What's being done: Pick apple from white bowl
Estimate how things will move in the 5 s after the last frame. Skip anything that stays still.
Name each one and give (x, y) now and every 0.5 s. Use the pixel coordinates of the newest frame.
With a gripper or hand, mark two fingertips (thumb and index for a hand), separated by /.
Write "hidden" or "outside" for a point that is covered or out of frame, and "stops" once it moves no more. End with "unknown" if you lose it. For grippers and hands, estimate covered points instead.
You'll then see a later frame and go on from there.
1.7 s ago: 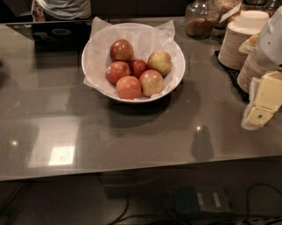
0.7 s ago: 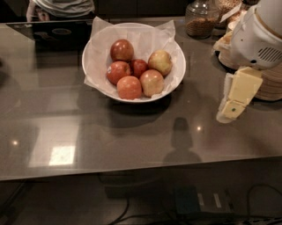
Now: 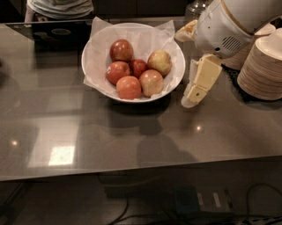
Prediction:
robot gripper: (185, 104)/(175, 37) (176, 102)/(167, 37) (167, 100)/(158, 36) (155, 93)/(149, 44) (148, 90)/(142, 48) (143, 89)/(136, 50) (138, 89)/(130, 53) (135, 92)/(127, 58) (134, 96)/(125, 63) (133, 100)/(125, 69) (132, 100)/(125, 71)
human hand on the left: outside outside outside (42, 18)/(37, 21) (45, 19)/(38, 21) (48, 19)/(40, 22) (48, 20)/(41, 22) (51, 17)/(46, 22) (57, 17)/(51, 21) (58, 19)/(52, 21) (59, 19)/(51, 22)
human hand on the right: outside outside (52, 1)/(55, 3) (44, 9)/(47, 12) (52, 12)/(55, 15) (58, 9)/(61, 14) (60, 17)/(63, 20) (56, 15)/(57, 20) (65, 16)/(69, 20) (76, 19)/(81, 20) (65, 7)/(67, 11)

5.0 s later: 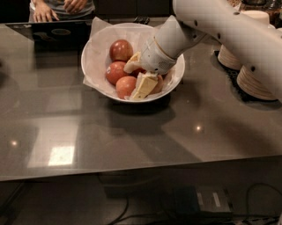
red-orange apple: (128, 88) (128, 88) (128, 87) (128, 88) (130, 89) (130, 89) (130, 89) (130, 89) (133, 81) (136, 70) (132, 71)
large dark red apple: (121, 51) (121, 51) (121, 51) (120, 52) (119, 54) (119, 54) (119, 54) (119, 54) (118, 56) stops
red apple with sticker: (118, 73) (118, 73) (118, 73) (118, 74) (118, 76) (119, 76) (119, 76) (119, 76) (119, 78) stops
robot gripper: (132, 100)/(125, 71) (131, 98)/(125, 73) (130, 97)/(125, 74) (130, 98)/(126, 76) (132, 98)/(127, 76) (133, 99)/(128, 77) (132, 99)/(127, 77) (132, 99)/(127, 77) (135, 88)/(130, 67) (141, 67)/(137, 54) (145, 54)/(141, 50)
human hand on the left: (59, 19)/(51, 22) (54, 19)/(48, 21) (50, 19)/(45, 21) (49, 20)/(44, 22) (47, 20)/(42, 22) (43, 20)/(37, 22) (41, 20)/(34, 22) (26, 14)/(24, 20) outside outside outside

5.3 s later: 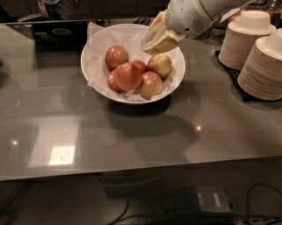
red-orange apple: (128, 76) (127, 86) (126, 89) stops
robot gripper: (146, 51)/(142, 47) (146, 54)/(143, 49) (146, 65)/(139, 46) (146, 80)/(132, 39) (139, 85)/(128, 46) (139, 87)/(127, 49) (137, 91)/(126, 58) (134, 94)/(125, 65) (132, 95)/(123, 69) (130, 95)/(122, 70) (129, 95)/(120, 71)

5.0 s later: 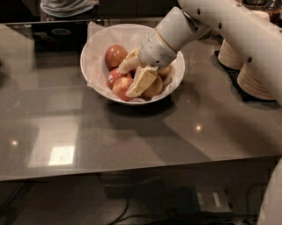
red-orange apple: (126, 89) (127, 89) (128, 90) (129, 91) (129, 91) (129, 91) (128, 91) (130, 84) (134, 69) (148, 71) (159, 80)
robot gripper: (129, 95)/(120, 71) (131, 98)/(123, 74) (133, 102)/(126, 76) (133, 102)/(126, 78) (133, 102)/(126, 78) (132, 101)/(125, 78) (132, 100)/(125, 78) (133, 91)/(125, 69) (135, 73)/(128, 51) (148, 66)/(141, 49) (158, 51)/(154, 46)
human hand on the left: outside outside outside outside outside outside outside outside (27, 19)/(21, 22) (42, 21)/(26, 23) (44, 21)/(26, 23)
human hand on the right: outside outside outside outside outside outside outside outside (115, 18)/(133, 20) (119, 23)/(132, 24) (120, 24)/(131, 24)

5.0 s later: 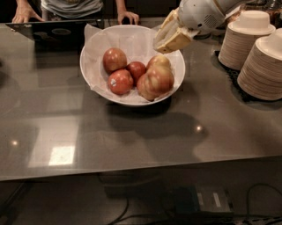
red-orange apple: (159, 80) (131, 90) stops
robot gripper: (158, 51)/(154, 46) (156, 50)/(152, 46) (160, 57)/(152, 36) (166, 68)/(152, 22) (171, 73)/(154, 12) (162, 72)/(147, 14) (157, 70)/(145, 15) (147, 67)/(140, 22) (151, 69)/(142, 17) (140, 71)/(135, 20) (133, 72)/(131, 26)
human hand on the left: (44, 21)/(26, 23) (41, 21)/(25, 23) (42, 21)/(33, 22) (51, 20)/(47, 22) (55, 19)/(52, 22) (55, 19)/(52, 22) (55, 20)/(52, 22) (54, 19)/(51, 22) (54, 19)/(51, 22) (46, 11)/(44, 15) (43, 8)/(41, 12)
human hand on the right: (120, 24)/(131, 24) (120, 24)/(132, 24) (107, 22)/(117, 22) (89, 19)/(95, 20) (74, 19)/(80, 20) (80, 19)/(86, 20) (85, 19)/(91, 20) (84, 19)/(91, 20) (83, 19)/(91, 20) (82, 12)/(87, 16) (89, 12)/(93, 17)

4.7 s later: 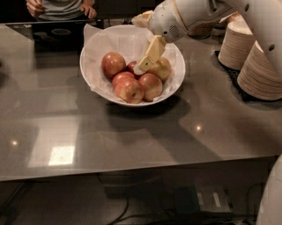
robot gripper: (137, 72)/(133, 21) (131, 72)/(129, 28) (125, 72)/(126, 36) (121, 72)/(124, 41) (117, 73)/(122, 42) (114, 73)/(120, 44) (111, 74)/(119, 44) (108, 76)/(117, 47) (107, 77)/(115, 51) stops
human hand on the left: (44, 8)/(41, 12) (43, 8)/(41, 12) (43, 9)/(40, 12) (41, 10)/(37, 13) (35, 14)/(30, 17) (28, 17)/(23, 20) (32, 19)/(27, 22) (39, 20)/(34, 22) (22, 21)/(18, 25) (14, 22)/(11, 25) (30, 21)/(26, 23)
human hand on the right: (81, 10)/(86, 15) (92, 13)/(96, 17) (104, 15)/(106, 19) (110, 16)/(112, 20) (106, 14)/(109, 18) (102, 13)/(106, 16) (102, 16)/(106, 19) (100, 19)/(105, 22) (98, 19)/(102, 22) stops

